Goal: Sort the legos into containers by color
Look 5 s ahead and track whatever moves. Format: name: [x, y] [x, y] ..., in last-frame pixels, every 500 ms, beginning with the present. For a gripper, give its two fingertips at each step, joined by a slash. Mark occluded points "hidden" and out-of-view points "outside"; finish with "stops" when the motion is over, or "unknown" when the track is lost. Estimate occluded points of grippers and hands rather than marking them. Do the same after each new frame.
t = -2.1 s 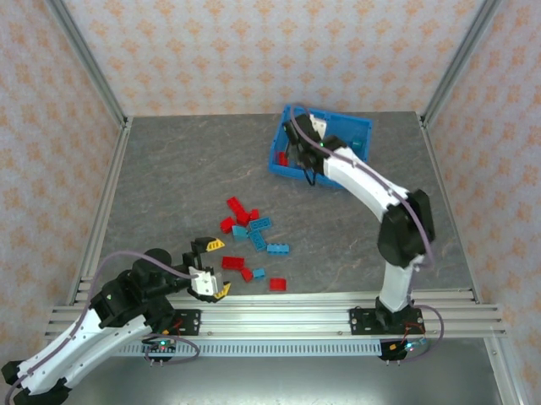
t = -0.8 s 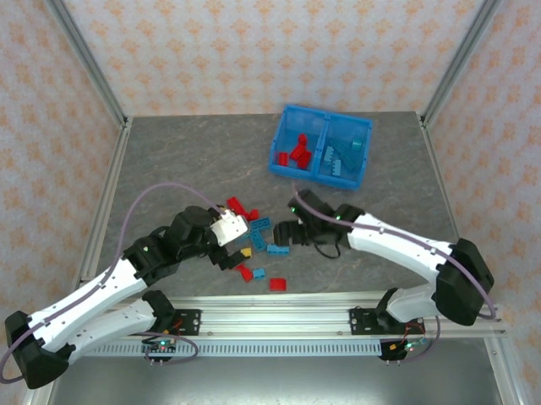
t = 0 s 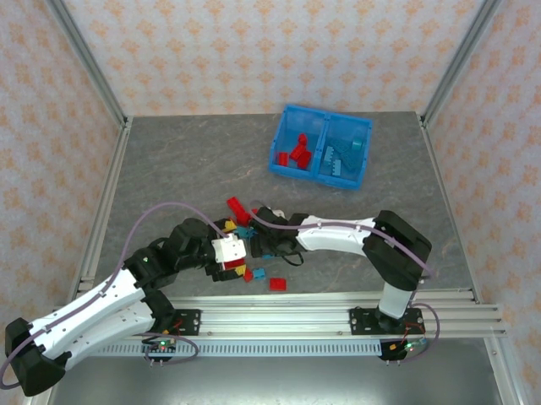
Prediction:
long light blue brick: [272, 252] hidden hidden hidden hidden hidden [342, 144] [342, 144] [342, 144] hidden [342, 144]
blue rectangular brick: [254, 239] [254, 239] [254, 239] [254, 240] [254, 240] [254, 240] [255, 241] [255, 244] hidden hidden [341, 174]
robot's left gripper: [236, 230]/[244, 264] [237, 231]/[245, 265] [238, 231]/[245, 266] [234, 224]/[245, 259] [222, 197]/[247, 220] [224, 218]/[249, 214] [238, 243]/[260, 235] [251, 241]/[258, 238] [308, 170]/[316, 168] [340, 157]/[351, 159] [335, 146]/[352, 149]
robot's right gripper: [259, 248]/[283, 246] [269, 249]/[287, 249] [289, 204]/[307, 208] [341, 137]/[357, 145] [335, 128]/[355, 139] [316, 182]/[341, 189] [308, 240]/[333, 242] [312, 239]/[337, 242] [334, 223]/[359, 230] [345, 224]/[372, 234] [348, 227]/[375, 236]

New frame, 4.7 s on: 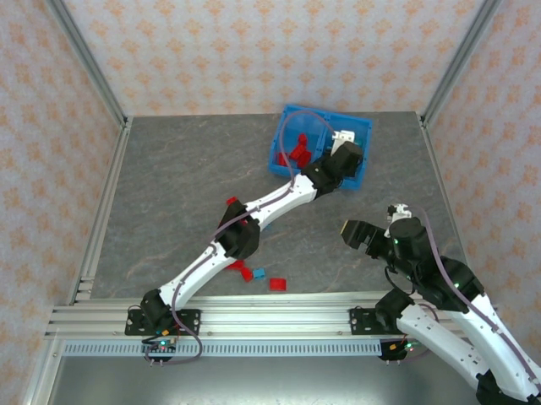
red square brick: [277, 284] [277, 284] [277, 284] hidden hidden hidden [301, 244] [311, 231] [319, 219] hidden hidden
robot's left gripper: [335, 152]/[350, 154] [319, 143]/[343, 152] [245, 220]/[257, 259] [225, 264]/[223, 302] [224, 261]/[224, 298] [226, 260]/[226, 298] [241, 249]/[240, 285] [236, 245]/[238, 280] [239, 246]/[239, 281] stops
robot's right gripper: [347, 225]/[373, 235] [347, 229]/[374, 238] [299, 260]/[325, 260] [259, 282]/[287, 278] [267, 286]/[288, 284] [281, 279]/[294, 279] [302, 210]/[315, 212] [300, 196]/[327, 194] [310, 217]/[325, 215] [305, 198]/[314, 197] [295, 127]/[305, 128]

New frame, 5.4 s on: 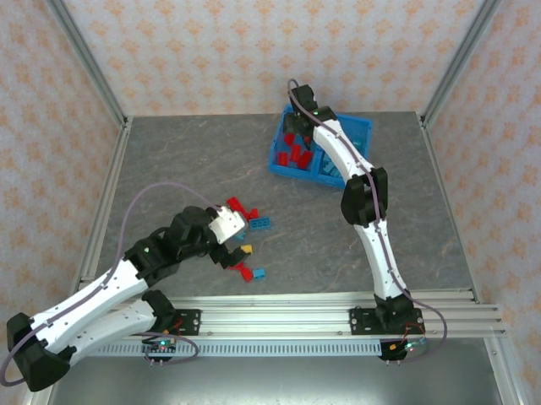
light blue chunky brick: [237, 232] [237, 232] [237, 232] hidden hidden hidden hidden [316, 154] hidden [345, 171] [344, 171]
robot's left gripper: [231, 217]/[249, 245] [211, 204]/[239, 220] [217, 219]/[242, 218] [227, 231]/[243, 232] [237, 239]/[252, 242] [239, 234]/[253, 236] [249, 228]/[260, 230] [307, 158]/[319, 161] [343, 145]/[356, 149] [314, 149]/[338, 157] [243, 203]/[262, 235]
robot's right gripper: [289, 126]/[303, 127] [279, 153]/[301, 153] [303, 229]/[327, 229] [306, 227]/[330, 228] [308, 225]/[332, 228] [313, 227]/[337, 229] [312, 229]/[335, 232] [338, 212]/[361, 218] [347, 214]/[372, 221] [347, 218]/[372, 225] [299, 230]/[328, 230]

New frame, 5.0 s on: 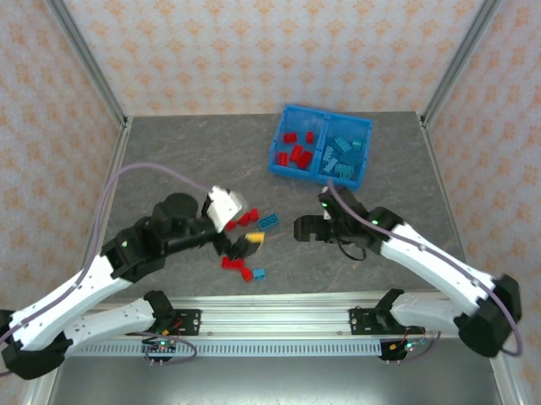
blue rectangular brick: [268, 222] [268, 222] [268, 222] hidden hidden [340, 157] stops
robot's left gripper: [243, 201]/[264, 233] [230, 242]/[238, 277] [233, 244]/[239, 280] [231, 242]/[238, 278] [230, 239]/[238, 275] [228, 238]/[238, 273] [213, 222]/[234, 251] [208, 214]/[234, 224] [220, 219]/[238, 228] [227, 221]/[235, 225] [271, 160]/[281, 164]
robot's right gripper: [300, 230]/[329, 230] [265, 227]/[292, 218] [259, 226]/[279, 218] [273, 209]/[290, 204] [335, 144]/[352, 148] [331, 141]/[353, 147] [297, 204]/[321, 203] [300, 228]/[323, 225] [301, 229]/[324, 226] [292, 235]/[315, 232] [300, 220]/[325, 220]

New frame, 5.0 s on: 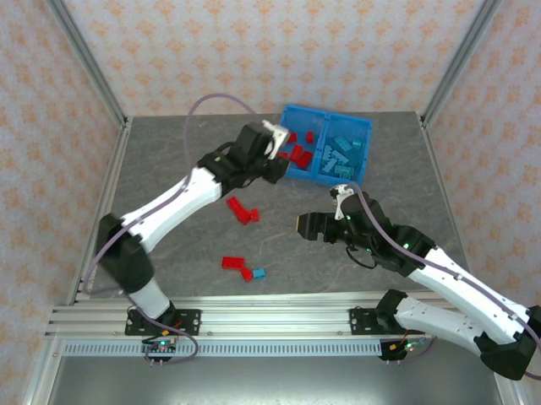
red brick: [243, 217] [243, 217] [243, 217] [243, 217] hidden hidden hidden hidden hidden hidden [311, 143]
robot's left gripper: [273, 158]/[282, 163] [294, 143]/[305, 147] [274, 142]/[289, 146] [240, 201]/[254, 205] [239, 211]/[252, 217] [238, 211]/[252, 217] [239, 216]/[251, 221] [247, 199]/[256, 203] [289, 132]/[298, 135] [293, 134]/[305, 139] [231, 160]/[251, 160]
robot's right gripper: [300, 220]/[325, 220] [312, 217]/[338, 218] [313, 218]/[338, 219] [312, 222]/[337, 224] [312, 222]/[337, 225] [311, 223]/[336, 225] [311, 223]/[336, 225] [309, 224]/[334, 226] [305, 222]/[329, 224] [315, 226]/[339, 227] [312, 225]/[337, 227]

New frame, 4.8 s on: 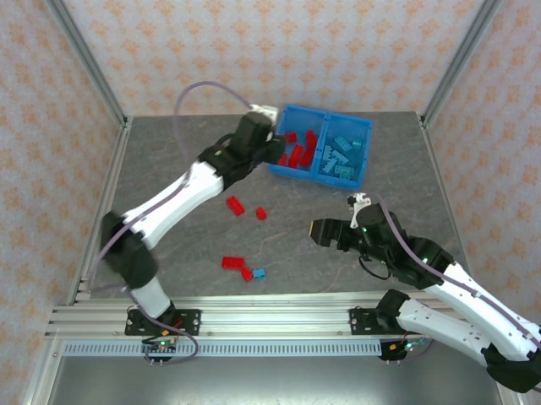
long red brick: [235, 205] [235, 205] hidden hidden hidden hidden [298, 140] [298, 140] [298, 140] [298, 140] hidden
robot's left gripper: [263, 136]/[280, 140] [222, 188]/[242, 185] [227, 206]/[242, 202] [232, 199]/[240, 197] [280, 123]/[289, 122] [290, 125]/[303, 127] [239, 148]/[259, 150] [201, 222]/[221, 254] [216, 246]/[224, 282] [217, 244]/[226, 280] [214, 232]/[230, 264]
robot's right gripper: [314, 225]/[339, 227] [310, 225]/[334, 227] [311, 226]/[335, 228] [308, 226]/[332, 228] [306, 223]/[329, 225] [311, 226]/[336, 228] [297, 228]/[322, 229] [251, 216]/[275, 209] [258, 219]/[268, 215] [259, 199]/[265, 197] [292, 136]/[298, 136]

